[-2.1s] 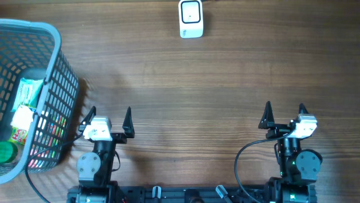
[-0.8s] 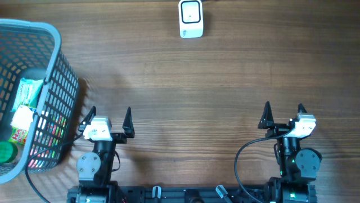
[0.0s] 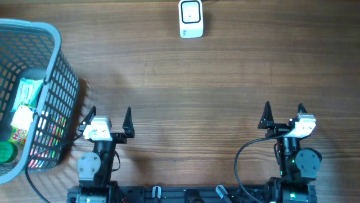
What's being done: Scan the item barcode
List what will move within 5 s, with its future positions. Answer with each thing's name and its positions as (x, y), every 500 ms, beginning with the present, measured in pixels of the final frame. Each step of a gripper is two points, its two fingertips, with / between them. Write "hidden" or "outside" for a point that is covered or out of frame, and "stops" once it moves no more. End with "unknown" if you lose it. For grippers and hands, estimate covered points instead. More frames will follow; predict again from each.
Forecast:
white packet with blue print: (22, 118) (22, 118) (22, 118) (22, 118) (22, 118) (22, 118) hidden (24, 91) (120, 74) (170, 93) (177, 109)
robot's left gripper: (97, 108)/(127, 109) (102, 94)/(134, 102) (98, 70)/(130, 68) outside/(13, 68) (26, 131)/(35, 102) (30, 133)/(39, 106) (37, 132)/(44, 113) (16, 98)/(21, 81) (121, 61)/(138, 52) (174, 110)/(187, 102) (160, 91)/(186, 74)

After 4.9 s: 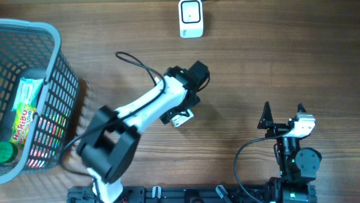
small jar with green lid: (7, 152) (7, 152) (7, 152) (7, 152) hidden hidden hidden hidden (5, 96) (91, 51) (151, 74)
green Haribo candy bag: (24, 124) (24, 124) (24, 124) (24, 124) (24, 124) (24, 124) (24, 124) (25, 122) (29, 113) stops
teal wrapped packet: (28, 94) (28, 94) (28, 94) (28, 94) (28, 94) (28, 94) (28, 94) (29, 92) (35, 83) hidden (35, 83)
robot's left gripper: (164, 118)/(186, 104) (77, 68)/(103, 41) outside outside outside (19, 158)/outside (13, 162)/outside (12, 156)/(3, 146) outside (79, 65)/(83, 44) (138, 76)/(151, 63)

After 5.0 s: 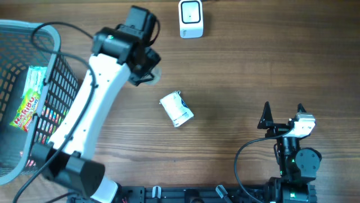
small jar with green lid: (151, 74) (195, 93) hidden hidden (202, 101) stops
robot's left gripper: (138, 76)/(151, 63) (194, 91)/(208, 85) (201, 99)/(213, 89) (192, 110)/(206, 87) outside outside (18, 119)/(35, 92) (39, 127)/(55, 104) outside (15, 105)/(33, 80) (41, 129)/(50, 122)

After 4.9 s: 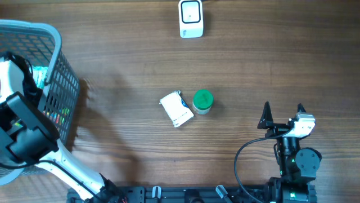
green Haribo candy bag: (32, 111) (36, 108) (63, 78) (94, 78) (130, 105) (151, 121) stops
robot's left gripper: (32, 130)/(54, 112) (37, 112)/(37, 112) (12, 58)/(12, 58) (127, 103)/(127, 103) (138, 125)/(161, 116) (157, 116)/(157, 116) (148, 100)/(158, 95) (5, 92)/(10, 53) (14, 130)/outside (28, 151)/(1, 138) (37, 153)/(16, 139)

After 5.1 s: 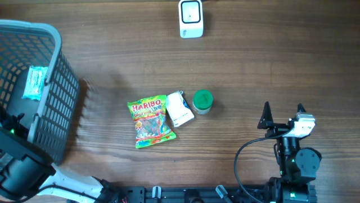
white packet with blue print: (179, 109) (179, 109) (179, 109) (179, 109) (179, 109) (179, 109) (179, 109) (179, 109) (175, 110) (170, 112) (170, 112)
small jar with green lid: (202, 101) (202, 101) (202, 101) (202, 101) (202, 101) (202, 101) (202, 101) (202, 101) (195, 102) (188, 103) (188, 103)
green Haribo candy bag: (151, 121) (151, 121) (151, 121) (151, 121) (151, 121) (151, 121) (151, 121) (151, 121) (147, 123) (144, 124) (144, 124)
small red and white pack: hidden hidden hidden hidden hidden (17, 73) hidden hidden hidden hidden (212, 97)
robot's left gripper: (35, 152)/(15, 138) (27, 149)/(11, 130) (41, 159)/(23, 145) (41, 166)/(22, 152) (34, 157)/(23, 148) (19, 85)/(7, 65) (157, 72)/(170, 55) (225, 93)/(243, 90) (207, 101)/(223, 99) (204, 97)/(229, 95) (208, 2)/(252, 8)

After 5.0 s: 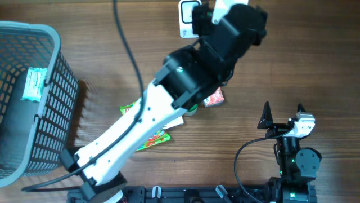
small red and white pack: (212, 97) (212, 97) (212, 97) (212, 97) (212, 97) (212, 98) (210, 96) (202, 101) (192, 108) (182, 114) (176, 118)
robot's left gripper: (208, 2)/(252, 8) outside outside outside outside outside outside outside outside outside/(12, 201) outside/(13, 202)
robot's right gripper: (267, 103)/(297, 104) (267, 103)/(297, 104) (262, 102)/(258, 110) (253, 104)/(252, 113) (253, 92)/(276, 110) (209, 92)/(229, 98) (213, 96)/(231, 99) (213, 97)/(214, 97) (219, 71)/(220, 70) (195, 105)/(195, 103) (184, 115)/(184, 113)

